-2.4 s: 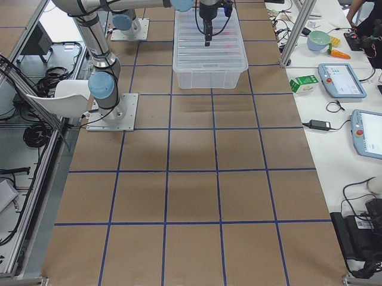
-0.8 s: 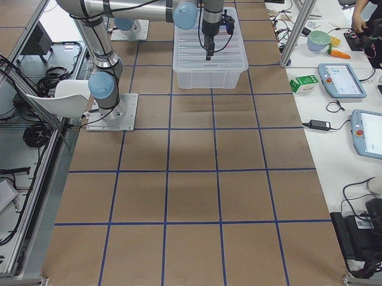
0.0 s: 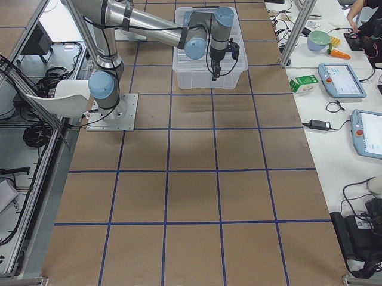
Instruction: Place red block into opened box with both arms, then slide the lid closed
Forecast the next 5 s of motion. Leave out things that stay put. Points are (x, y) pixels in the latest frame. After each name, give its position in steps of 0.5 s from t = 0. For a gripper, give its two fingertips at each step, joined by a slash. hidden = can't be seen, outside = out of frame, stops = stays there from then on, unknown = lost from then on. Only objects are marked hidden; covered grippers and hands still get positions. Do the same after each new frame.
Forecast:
clear plastic box lid: (209, 39) (209, 41) (209, 43) (209, 46) (209, 52) (209, 55) (209, 57) (209, 60) (209, 62) (208, 64) (208, 66)
right gripper: (214, 81)/(215, 77) (216, 84)/(217, 80) (219, 87)/(219, 83) (220, 92)/(221, 88) (220, 99)/(221, 95) (220, 103)/(221, 98) (219, 106)/(221, 102) (219, 110)/(220, 105) (219, 112)/(220, 107) (218, 113)/(220, 109) (218, 116)/(219, 111)

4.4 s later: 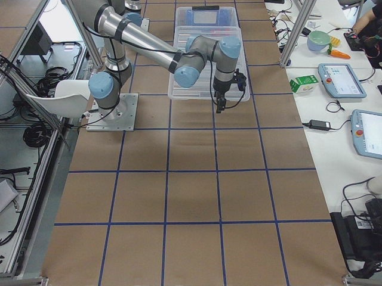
right gripper: (218, 113)/(220, 108) (218, 115)/(219, 111) (218, 116)/(219, 111) (216, 113)/(218, 108) (212, 102)/(213, 98) (208, 91)/(208, 87) (204, 79)/(205, 76) (202, 68)/(202, 65) (199, 57)/(200, 54) stops

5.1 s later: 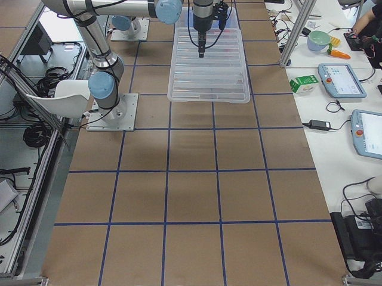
clear plastic box lid: (208, 66) (208, 66) (208, 66) (208, 66) (208, 66) (209, 61) (209, 55) (209, 47) (209, 40) stops
right gripper: (201, 58)/(201, 54) (205, 79)/(206, 75) (206, 98)/(207, 94) (205, 110)/(207, 106) (205, 122)/(207, 118) (207, 116)/(209, 112) (209, 106)/(211, 102) (210, 95)/(211, 92) (211, 84)/(212, 81) (215, 84)/(216, 80) (212, 71)/(213, 67)

